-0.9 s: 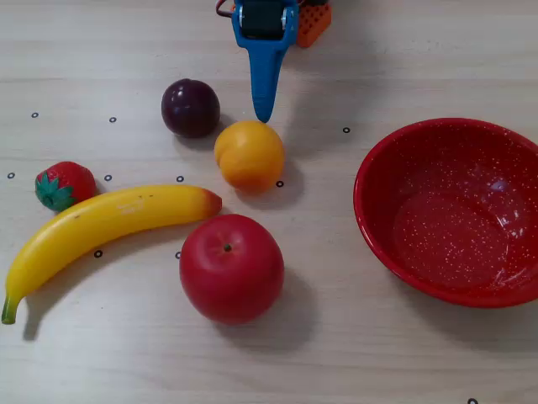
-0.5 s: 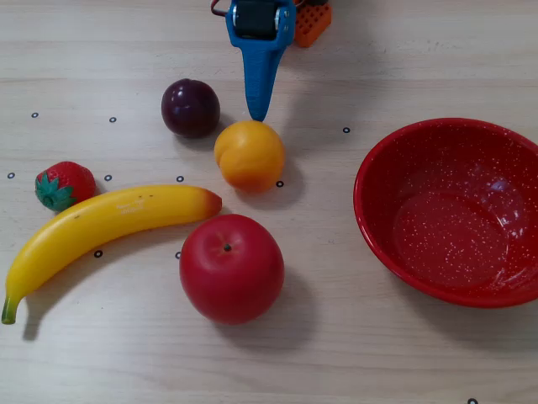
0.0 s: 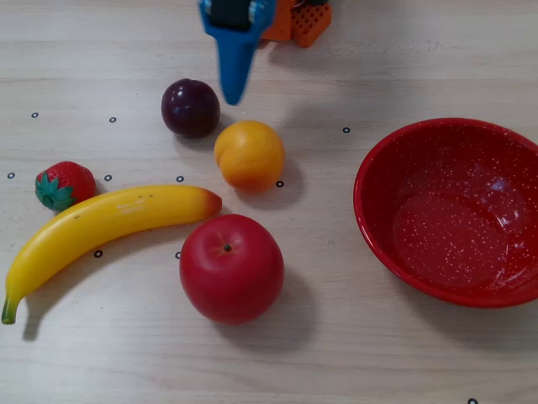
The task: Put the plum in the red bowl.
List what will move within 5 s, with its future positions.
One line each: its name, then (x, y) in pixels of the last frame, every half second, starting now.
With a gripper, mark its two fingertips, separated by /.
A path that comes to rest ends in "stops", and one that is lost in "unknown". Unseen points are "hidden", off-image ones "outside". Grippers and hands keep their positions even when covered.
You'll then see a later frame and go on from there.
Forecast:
dark purple plum: (191, 109) (191, 109) (191, 109) (191, 109) (191, 109) (189, 111) (186, 114) (175, 84) (209, 53) (343, 65) (454, 155)
blue robot gripper: (233, 103)/(235, 95) (178, 88)/(198, 56) (177, 118)/(201, 57) (179, 141)/(199, 76) (185, 158)/(195, 91) (185, 162)/(193, 93) (184, 159)/(191, 95) (174, 127)/(181, 66) (210, 98)/(212, 39) (364, 111)/(333, 53) (492, 176)/(433, 118)

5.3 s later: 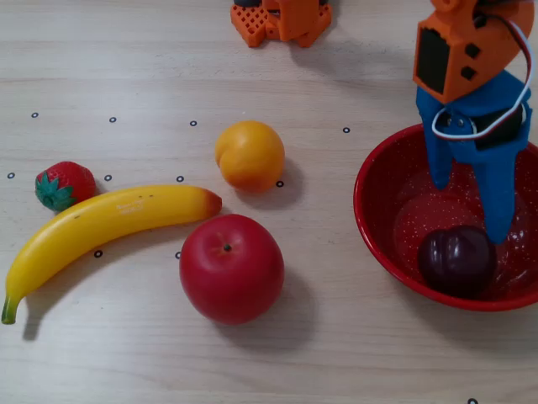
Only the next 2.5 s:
dark purple plum: (457, 261) (454, 260) (451, 260) (451, 259) (450, 259) (447, 258)
blue robot gripper: (498, 242)/(440, 187) (447, 119)/(410, 91) (373, 22)/(357, 16) (269, 52)/(269, 45) (262, 105)/(263, 98) (263, 119)/(264, 111)

